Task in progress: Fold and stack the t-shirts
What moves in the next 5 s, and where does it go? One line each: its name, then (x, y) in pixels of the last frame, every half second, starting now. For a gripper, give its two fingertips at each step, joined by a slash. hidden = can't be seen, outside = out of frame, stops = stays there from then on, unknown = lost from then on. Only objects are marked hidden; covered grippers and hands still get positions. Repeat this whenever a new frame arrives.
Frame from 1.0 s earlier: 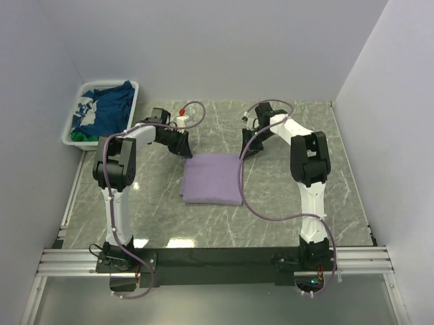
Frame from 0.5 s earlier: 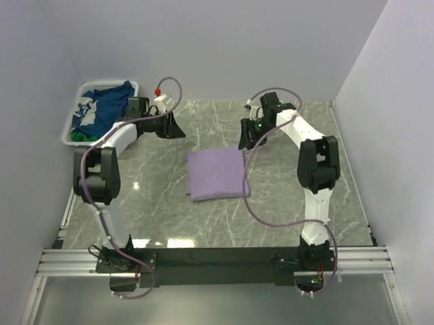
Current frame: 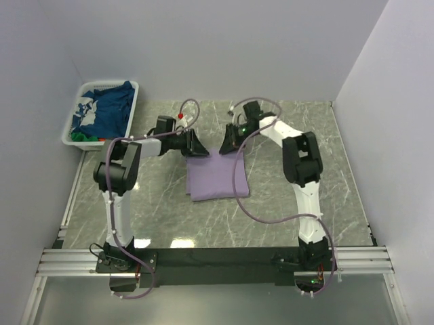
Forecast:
folded purple t-shirt: (217, 173) (217, 171) (216, 169) (216, 169) (217, 169) (218, 169) (219, 168) (248, 164) (301, 155) (307, 154) (307, 154)
robot's left gripper: (207, 155)/(209, 153) (194, 143)/(196, 141) (209, 173)/(211, 172) (201, 172)/(203, 171) (203, 189)/(205, 187) (184, 165)/(190, 165) (148, 136)/(164, 136) (146, 138)/(163, 139) (144, 141)/(161, 141) (143, 137)/(160, 138) (142, 137)/(159, 138)
robot's right gripper: (220, 153)/(221, 153) (229, 152)/(231, 153) (222, 174)/(223, 176) (227, 172)/(229, 173) (223, 191)/(225, 192) (239, 169)/(246, 170) (209, 177)/(221, 171) (246, 169)/(258, 165) (304, 160)/(314, 158) (305, 159)/(319, 157) (294, 184)/(309, 184)

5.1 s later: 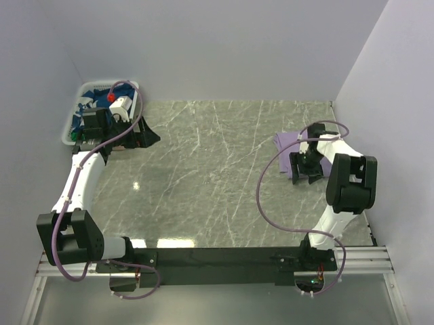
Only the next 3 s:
folded purple t-shirt: (307, 154) (309, 143) (310, 133) (312, 128) (313, 123) (313, 121) (313, 120)
robot's right gripper: (294, 183)/(309, 183) (293, 167)/(307, 167) (296, 153)/(307, 154) (300, 151)/(312, 150) (300, 145)/(314, 144) (300, 141)/(315, 139) (298, 140)/(313, 137)

